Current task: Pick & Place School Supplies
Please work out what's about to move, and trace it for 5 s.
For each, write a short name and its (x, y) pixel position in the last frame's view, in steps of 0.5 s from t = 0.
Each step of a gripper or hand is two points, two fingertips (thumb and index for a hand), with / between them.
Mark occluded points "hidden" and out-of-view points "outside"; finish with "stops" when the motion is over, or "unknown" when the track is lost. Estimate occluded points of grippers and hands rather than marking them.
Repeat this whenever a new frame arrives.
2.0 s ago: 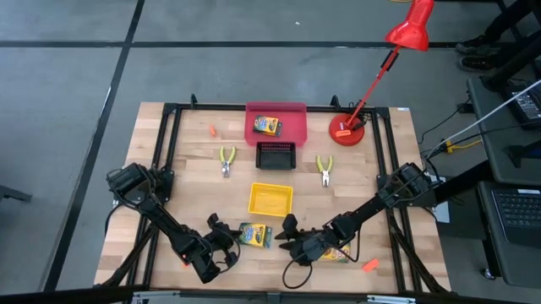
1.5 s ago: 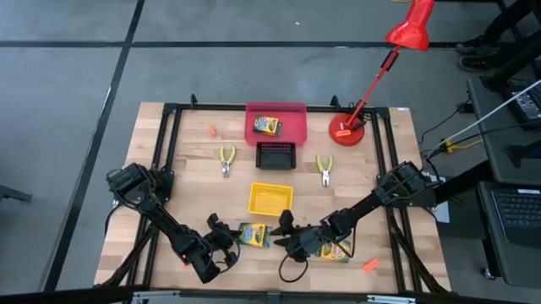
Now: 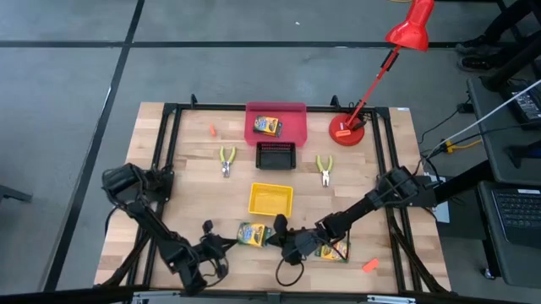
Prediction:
yellow and green crayon box: (254, 234) (252, 243) (257, 198) (276, 123) (281, 104) (286, 111) (289, 119) (292, 126) stops
robot's left gripper: (238, 241)/(238, 241) (233, 240)/(233, 240) (235, 232)/(235, 232) (240, 221)/(240, 221) (247, 204)/(247, 204) (248, 203)/(249, 203) (249, 204)/(250, 206) (251, 211)/(254, 216) (258, 219)/(260, 225) (266, 219)/(267, 223) (265, 221)/(266, 225)
robot's right gripper: (266, 242)/(266, 242) (259, 243)/(259, 243) (263, 193)/(263, 193) (287, 113)/(287, 113) (289, 95)/(289, 95) (294, 106)/(294, 106) (297, 133)/(300, 126) (305, 195)/(305, 187) (339, 239)/(341, 231) (353, 249)/(354, 244) (353, 256)/(353, 254)

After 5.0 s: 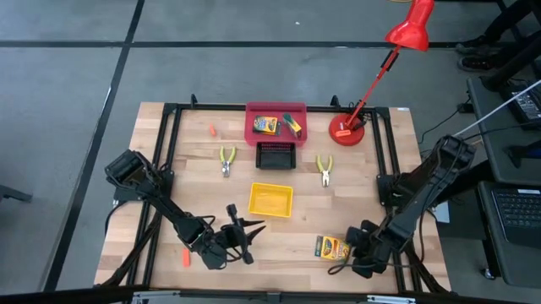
yellow and green crayon box: (333, 249) (323, 241) (316, 236) (315, 236) (318, 236) (331, 234) stops
robot's left gripper: (265, 221)/(266, 225) (264, 221)/(266, 225) (263, 218)/(264, 221) (263, 218)/(264, 222) (263, 219)/(264, 222) (269, 226)/(271, 231) (292, 228)/(292, 235) (293, 225)/(294, 232) (265, 214)/(268, 220) (258, 209)/(262, 215) (257, 208)/(260, 214)
robot's right gripper: (353, 256)/(353, 254) (338, 243)/(338, 243) (331, 231)/(332, 231) (330, 236)/(331, 235) (330, 237)/(331, 235) (336, 235)/(336, 234) (335, 234)/(336, 233) (345, 231)/(345, 230) (349, 234)/(351, 230) (340, 260)/(334, 246) (344, 243)/(336, 237)

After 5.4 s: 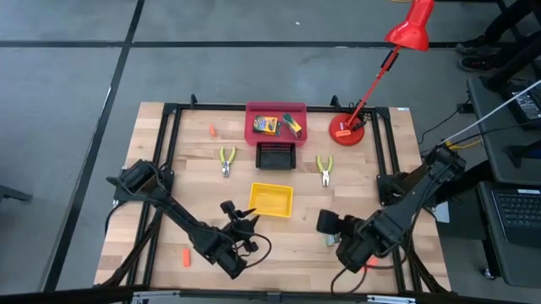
yellow and green crayon box: (332, 233) (332, 233) (332, 233) (332, 233) (332, 233) (328, 229) (309, 206) (289, 184) (269, 133) (265, 121) (265, 120)
robot's right gripper: (335, 226)/(326, 224) (336, 235)/(327, 235) (338, 240)/(329, 239) (337, 238)/(328, 237) (335, 239)/(332, 238) (335, 237)/(332, 236) (329, 228)/(329, 228) (299, 187)/(299, 186) (273, 117)/(273, 117) (266, 96)/(266, 96) (269, 103)/(269, 103)

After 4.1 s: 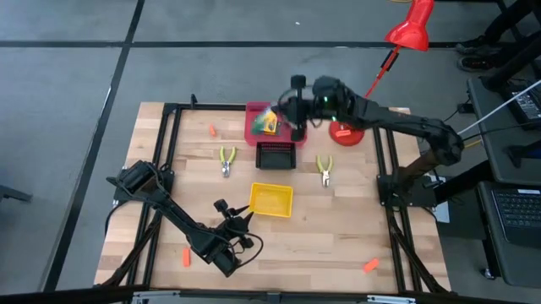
yellow and green crayon box: (265, 122) (265, 120) (265, 119) (269, 121) (276, 126) stops
pliers with lime-green handles: (325, 171) (325, 171) (325, 171) (325, 171) (325, 171) (325, 171) (325, 171) (325, 171) (326, 171) (330, 173) (328, 194)
red-gloved hand: outside outside (300, 290)/(302, 275) (306, 290)/(309, 273) (321, 299)/(327, 289) outside outside outside outside outside outside
robot's left gripper: (250, 206)/(254, 211) (250, 206)/(254, 211) (249, 211)/(252, 216) (250, 214)/(253, 219) (250, 213)/(253, 218) (250, 212)/(253, 218) (248, 210)/(251, 215) (244, 213)/(248, 219) stops
robot's right gripper: (270, 107)/(270, 107) (265, 99)/(265, 99) (271, 104)/(271, 104) (279, 112)/(279, 106) (290, 113)/(291, 102) (307, 153)/(308, 142) (332, 153)/(337, 148) (331, 159)/(338, 155) (328, 164)/(335, 160) (329, 165)/(333, 163) (324, 184)/(325, 183)

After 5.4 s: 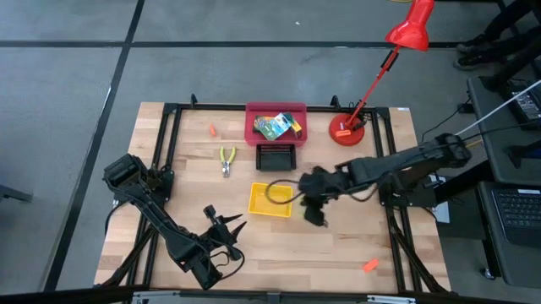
pliers with lime-green handles: (315, 213) (289, 205) (273, 201) stops
robot's left gripper: (243, 215)/(247, 221) (242, 217)/(246, 223) (240, 218)/(243, 225) (240, 219)/(243, 225) (240, 219)/(243, 226) (240, 220)/(243, 226) (238, 193)/(243, 198) (215, 135)/(221, 138) (210, 147)/(216, 149) (221, 152)/(226, 153) (219, 155)/(224, 157)
robot's right gripper: (300, 201)/(301, 199) (269, 194)/(269, 192) (260, 192)/(259, 189) (259, 194)/(259, 192) (262, 195)/(261, 192) (264, 195)/(264, 186) (286, 229)/(284, 220) (313, 250)/(312, 240) (337, 250)/(338, 240) (343, 250)/(344, 240) (344, 247)/(345, 237)

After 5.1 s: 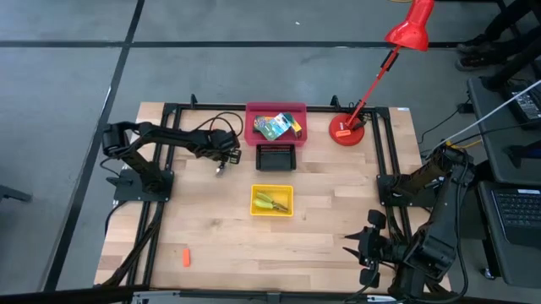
pliers with lime-green handles: (225, 160) (234, 174) (252, 191) (270, 197) stops
robot's left gripper: (221, 155)/(225, 156) (242, 165)/(243, 166) (268, 184)/(269, 186) (280, 189)/(281, 191) (283, 188)/(283, 190) (283, 185)/(284, 193) (283, 182)/(285, 195) (270, 218)/(273, 231) (266, 230)/(270, 242) stops
robot's right gripper: (344, 247)/(345, 237) (349, 249)/(351, 239) (349, 245)/(351, 235) (351, 245)/(353, 235) (354, 248)/(356, 238) (354, 248)/(356, 238) (360, 241)/(362, 232) (376, 253)/(374, 245) (375, 271)/(370, 264) stops

